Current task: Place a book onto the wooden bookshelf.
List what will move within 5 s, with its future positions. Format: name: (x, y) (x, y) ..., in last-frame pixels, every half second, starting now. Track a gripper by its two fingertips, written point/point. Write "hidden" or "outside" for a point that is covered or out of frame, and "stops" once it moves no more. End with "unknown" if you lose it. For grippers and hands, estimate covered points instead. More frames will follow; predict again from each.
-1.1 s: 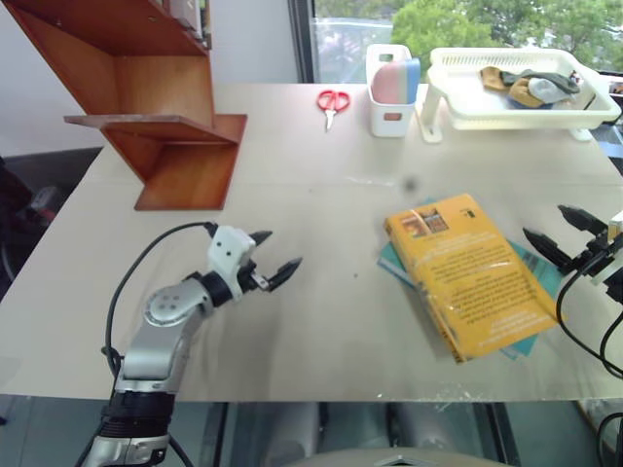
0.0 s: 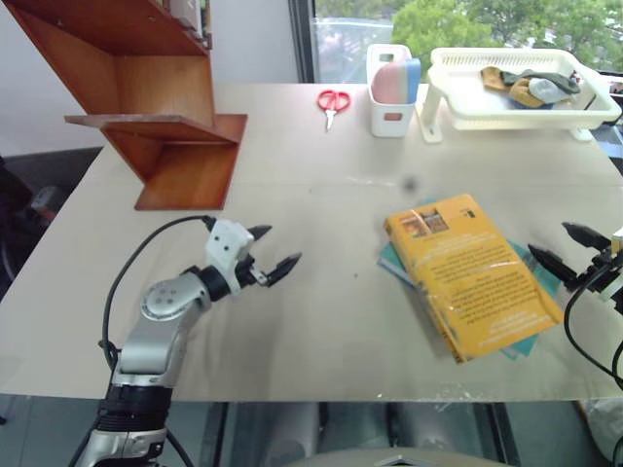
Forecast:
yellow book: (467, 273) (467, 273) (451, 274) (410, 273) (383, 271) (362, 270) (348, 269) (347, 267) (349, 265) (355, 261) (333, 207)
teal book: (472, 271) (472, 271) (455, 271) (416, 269) (390, 267) stops
left gripper: (273, 227)/(302, 253) (270, 210)/(292, 247) (256, 201)/(272, 245) (253, 204)/(265, 250) (253, 207)/(264, 252) (251, 208)/(263, 254) (253, 220)/(267, 258) (259, 239)/(276, 262) (281, 260)/(294, 268) (308, 280)/(314, 277) (289, 239)/(295, 232)
right gripper: (528, 244)/(562, 223) (545, 245)/(579, 238) (503, 256)/(529, 253) (457, 255)/(473, 248) (434, 258)/(451, 239) (418, 273)/(432, 238) (429, 272)/(440, 233) (468, 262)/(482, 222) (493, 268)/(503, 223) (495, 279)/(501, 232) (509, 259)/(511, 214)

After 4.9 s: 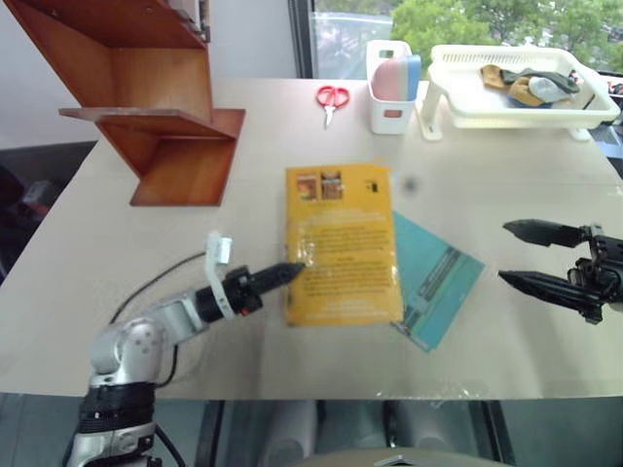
yellow book: (342, 243) (299, 60) (313, 41) (170, 97) (155, 96) (153, 96) (153, 96) (156, 97) (156, 98) (137, 95) (139, 97)
left gripper: (301, 270)/(306, 265) (241, 111)/(250, 103) (238, 38)/(249, 59) (140, 81)/(148, 89) (99, 74)/(109, 91) (54, 45)/(86, 97) (21, 16)/(87, 86) (200, 81)/(254, 121) (277, 101)/(320, 119) (248, 97)/(293, 105) (242, 136)/(287, 140)
right gripper: (497, 273)/(503, 226) (558, 201)/(542, 165) (566, 190)/(549, 158) (570, 188)/(552, 156) (572, 190)/(555, 157) (571, 186)/(553, 153) (563, 173)/(545, 142) (567, 171)/(549, 140) (576, 174)/(559, 141) (571, 176)/(556, 144) (557, 189)/(546, 157)

